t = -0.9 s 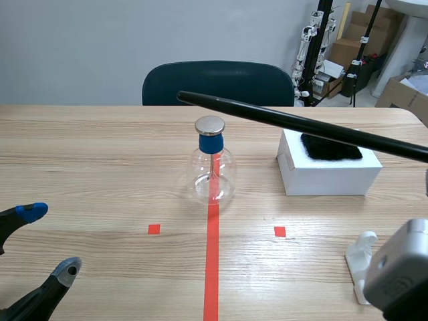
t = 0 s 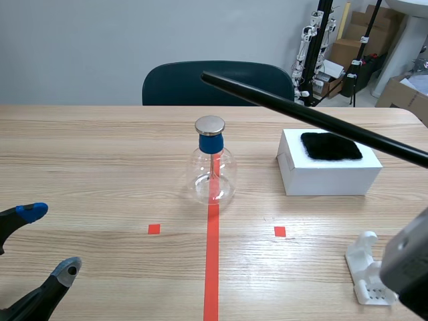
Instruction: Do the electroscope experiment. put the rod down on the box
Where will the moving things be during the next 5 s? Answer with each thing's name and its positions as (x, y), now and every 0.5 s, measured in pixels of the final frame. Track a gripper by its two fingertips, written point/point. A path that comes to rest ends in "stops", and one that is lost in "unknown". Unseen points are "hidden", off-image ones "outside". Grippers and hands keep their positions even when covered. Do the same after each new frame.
black rod with red band: (360, 135) (349, 149) (316, 171) (306, 210) (292, 241) (280, 255) (273, 261) (269, 263) stops
right gripper: outside outside (420, 169)/(421, 178) (393, 201)/(395, 210) (365, 230)/(366, 240) (341, 245)/(343, 254) (328, 252)/(330, 262) (322, 249)/(326, 272) (317, 238)/(325, 283) (312, 226)/(324, 294) (310, 221)/(324, 298)

